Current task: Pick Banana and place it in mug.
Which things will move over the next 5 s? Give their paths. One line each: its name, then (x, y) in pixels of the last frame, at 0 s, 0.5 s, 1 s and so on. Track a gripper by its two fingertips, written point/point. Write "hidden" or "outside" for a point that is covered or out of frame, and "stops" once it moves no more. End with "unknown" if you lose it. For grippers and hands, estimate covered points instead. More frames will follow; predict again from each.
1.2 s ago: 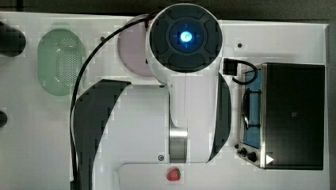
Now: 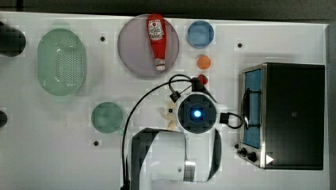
yellow peeled toy banana: (172, 116) hidden hidden hidden hidden hidden hidden hidden (106, 120) (108, 121) (110, 121)
gripper: (195, 125)/(179, 104) (188, 128)/(175, 110) (184, 116)/(171, 99) (179, 121)/(172, 112) (178, 116)/(173, 110) (180, 111)/(173, 103) (151, 130)/(143, 121) (89, 130)/(82, 121) (98, 126)/(91, 117) (108, 131)/(102, 119) (103, 133)/(91, 111)

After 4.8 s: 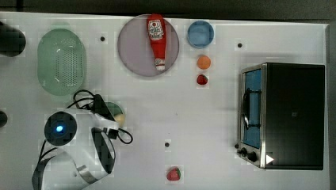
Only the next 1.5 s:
gripper: (107, 134)/(96, 114) (111, 130)/(98, 106) (147, 121)/(131, 91) (204, 136)/(184, 100)

